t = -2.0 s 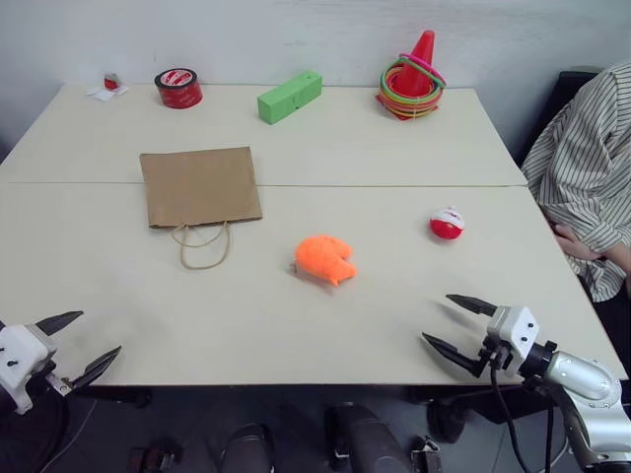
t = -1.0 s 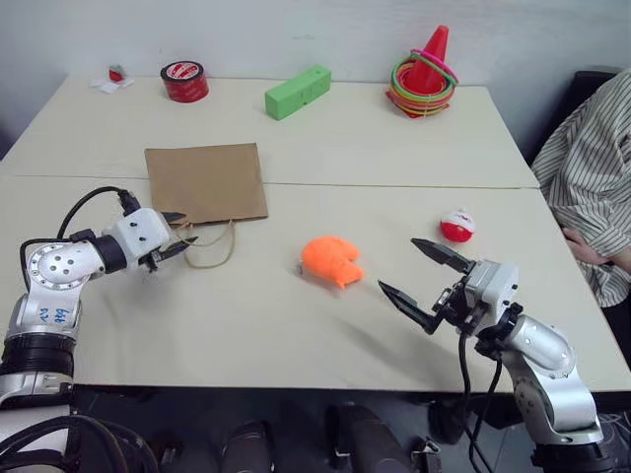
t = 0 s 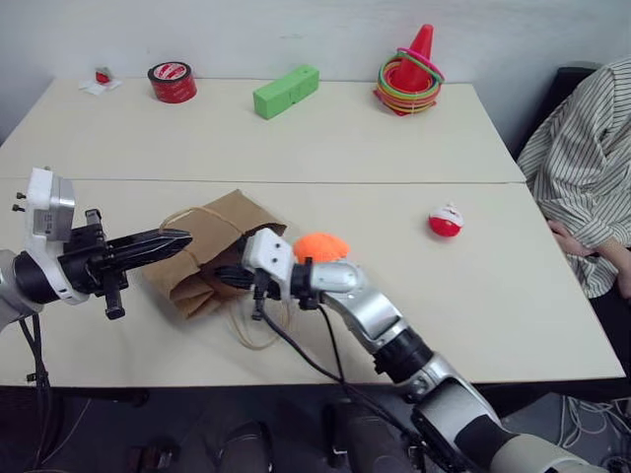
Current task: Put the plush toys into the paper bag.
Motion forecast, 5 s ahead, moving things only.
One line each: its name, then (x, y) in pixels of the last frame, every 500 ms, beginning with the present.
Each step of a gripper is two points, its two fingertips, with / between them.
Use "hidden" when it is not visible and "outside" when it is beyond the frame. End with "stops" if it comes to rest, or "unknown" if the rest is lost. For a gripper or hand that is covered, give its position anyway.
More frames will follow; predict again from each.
brown paper bag: (212, 256) (200, 264) (195, 252) (203, 258) (204, 259) (199, 265) (193, 270) (191, 283) (219, 287) stops
orange plush toy: (322, 257) (317, 255) (317, 255) (319, 258) (311, 258) (267, 267) (223, 275) (220, 282) (236, 286) stops
left gripper: (190, 235)/(192, 238) (170, 211)/(171, 215) (111, 161)/(113, 165) (174, 208)/(175, 212) (180, 213)/(181, 217) (200, 215)/(201, 219) (219, 216)/(220, 220) (225, 219)/(226, 223) (231, 217)/(232, 221) (246, 215)/(248, 219) (242, 217)/(244, 221)
right gripper: (215, 269)/(214, 273) (222, 279)/(222, 283) (226, 281)/(226, 286) (297, 235)/(285, 273) (314, 241)/(300, 274) (270, 250)/(260, 276) (226, 259)/(220, 278) (223, 264)/(218, 294) (346, 240)/(332, 283) (497, 262)/(461, 286) (440, 208)/(426, 230)

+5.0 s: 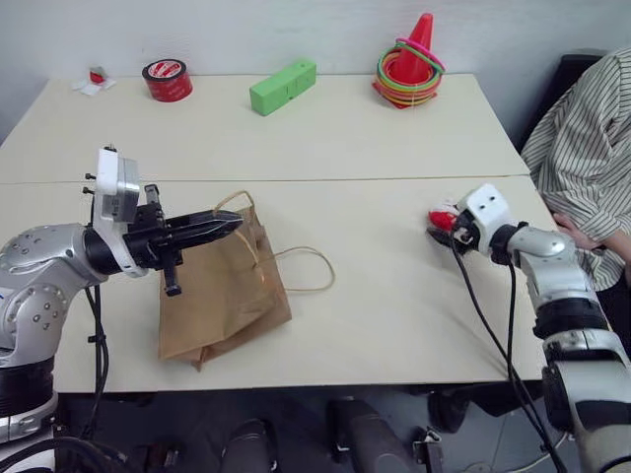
brown paper bag: (223, 288) (211, 292) (208, 291) (196, 297) (189, 300) (187, 300) (185, 299) (247, 268) (303, 219) (323, 225) (332, 232)
orange plush toy: (240, 285) (228, 288) (225, 289) (217, 294) (213, 298) (213, 299) (214, 299) (264, 275) (313, 229) (336, 238) (345, 242)
red and white plush toy: (446, 218) (358, 226) (244, 263) (242, 267) (242, 271) (242, 274) (242, 278) (294, 246) (335, 193) (357, 204) (367, 210)
left gripper: (242, 217)/(244, 221) (205, 231)/(206, 235) (213, 233)/(214, 236) (208, 234)/(209, 238) (206, 234)/(207, 238) (210, 233)/(211, 237) (214, 232)/(215, 236) (213, 200)/(215, 205) (215, 165)/(221, 176) (177, 177)/(202, 217) (174, 193)/(202, 234)
right gripper: (440, 208)/(426, 230) (361, 219)/(351, 234) (237, 257)/(238, 275) (247, 248)/(247, 277) (273, 235)/(269, 268) (275, 260)/(272, 279) (276, 284)/(275, 290) (330, 246)/(331, 249) (377, 186)/(379, 189) (399, 177)/(402, 181) (365, 166)/(372, 174)

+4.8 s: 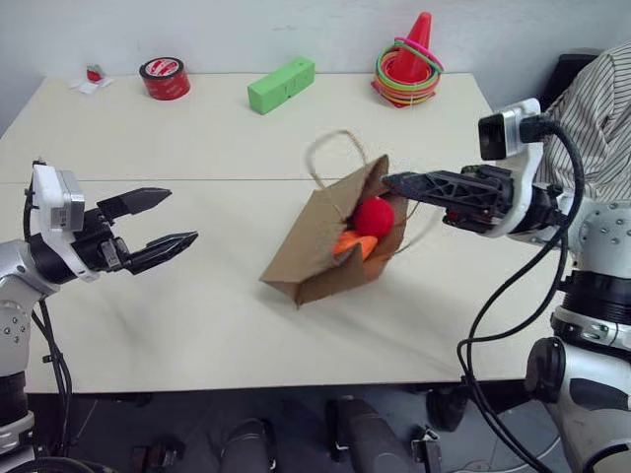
brown paper bag: (335, 236) (328, 225) (322, 224) (315, 224) (314, 224) (308, 220) (308, 227) (316, 245) (312, 265) (318, 284) (324, 290)
orange plush toy: (351, 247) (336, 235) (331, 233) (326, 232) (325, 231) (314, 228) (308, 235) (309, 249) (303, 269) (309, 282) (314, 282)
red and white plush toy: (374, 218) (356, 199) (349, 197) (342, 195) (339, 194) (334, 192) (338, 200) (348, 216) (347, 247) (352, 268) (355, 285)
left gripper: (172, 192)/(198, 234) (178, 194)/(208, 236) (187, 200)/(217, 241) (195, 207)/(225, 246) (225, 228)/(257, 267) (255, 226)/(289, 264) (273, 230)/(297, 256) (284, 242)/(290, 250) (268, 256)/(272, 261) (265, 259)/(269, 265) (254, 247)/(259, 273)
right gripper: (382, 178)/(385, 182) (341, 147)/(352, 161) (362, 168)/(372, 193) (382, 190)/(391, 225) (355, 253)/(357, 268) (309, 275)/(309, 279) (315, 282)/(315, 286) (352, 292)/(352, 296) (404, 299)/(405, 303) (422, 295)/(423, 299) (427, 283)/(422, 298)

